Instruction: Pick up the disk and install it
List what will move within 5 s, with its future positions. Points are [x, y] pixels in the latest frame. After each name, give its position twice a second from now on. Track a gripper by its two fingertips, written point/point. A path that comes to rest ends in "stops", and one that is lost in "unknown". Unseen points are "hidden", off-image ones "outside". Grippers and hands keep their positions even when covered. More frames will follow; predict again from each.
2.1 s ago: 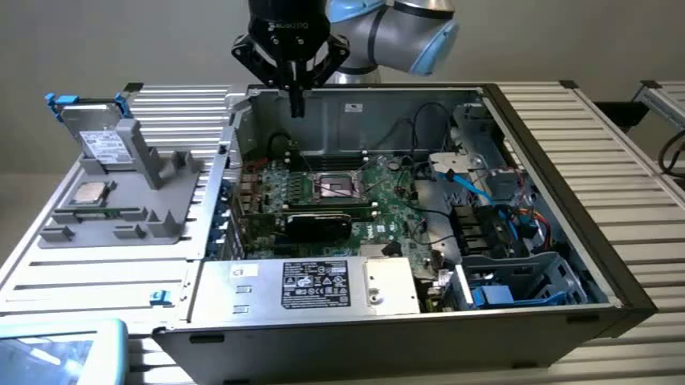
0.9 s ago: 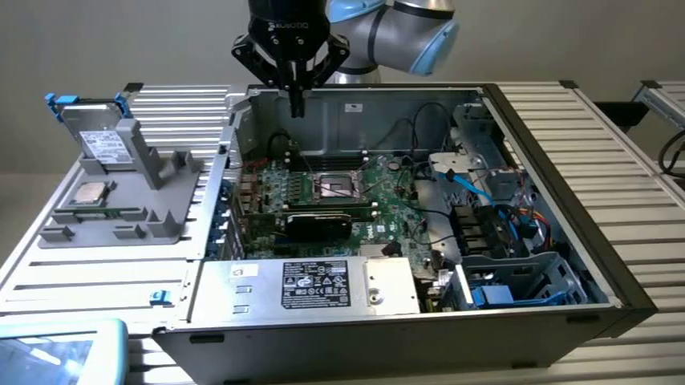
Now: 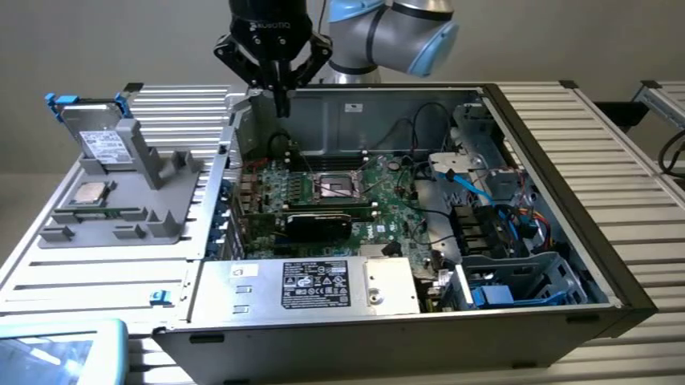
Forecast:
gripper: [285, 114]/[284, 114] [268, 115]/[267, 115] [250, 115]/[249, 115] [232, 115]/[231, 115] [214, 112]/[214, 112] [199, 110]/[198, 110] [184, 108]/[184, 108] [168, 107]/[168, 107] [152, 106]/[151, 106] [137, 104]/[137, 104] [127, 100]/[127, 100]

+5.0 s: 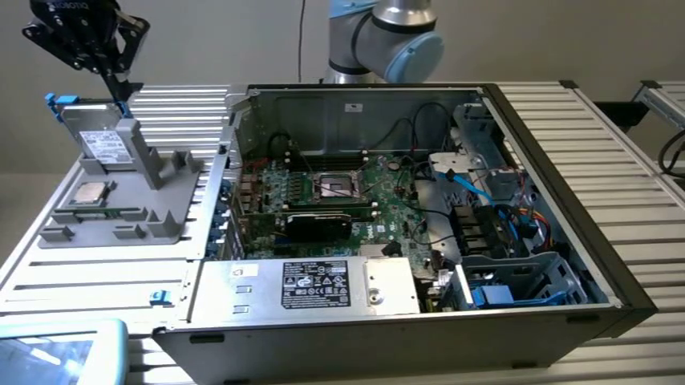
gripper: [127, 100]/[127, 100] [118, 96]/[118, 96] [112, 93]/[111, 93] [105, 90]/[104, 90] [97, 88]/[96, 88] [91, 85]/[91, 85] [88, 82]/[87, 82] [86, 78]/[85, 78] [82, 74]/[81, 74] [77, 72]/[76, 72] [71, 69]/[71, 69]

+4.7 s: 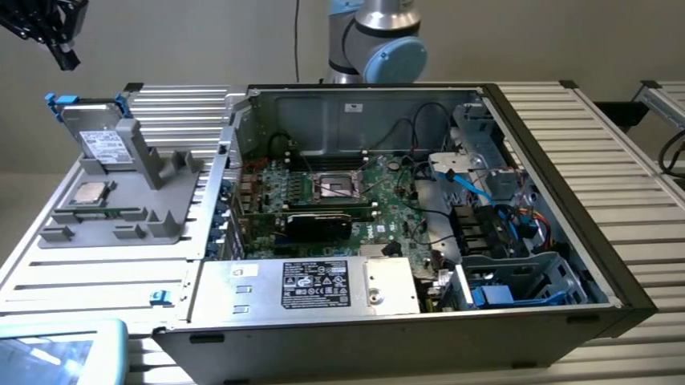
gripper: [74, 71]/[74, 71] [69, 68]/[69, 68] [64, 66]/[64, 66] [60, 64]/[59, 64] stops

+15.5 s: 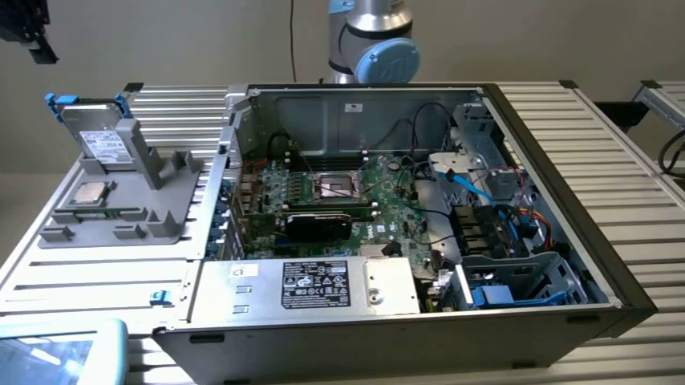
gripper: [52, 66]/[52, 67] [52, 66]/[51, 67] [56, 62]/[48, 71] [58, 59]/[45, 74] [61, 64]/[47, 80] [64, 70]/[51, 85] [67, 75]/[54, 91] [70, 81]/[57, 96] [73, 86]/[60, 101] [76, 91]/[63, 107] [76, 93]/[64, 108]

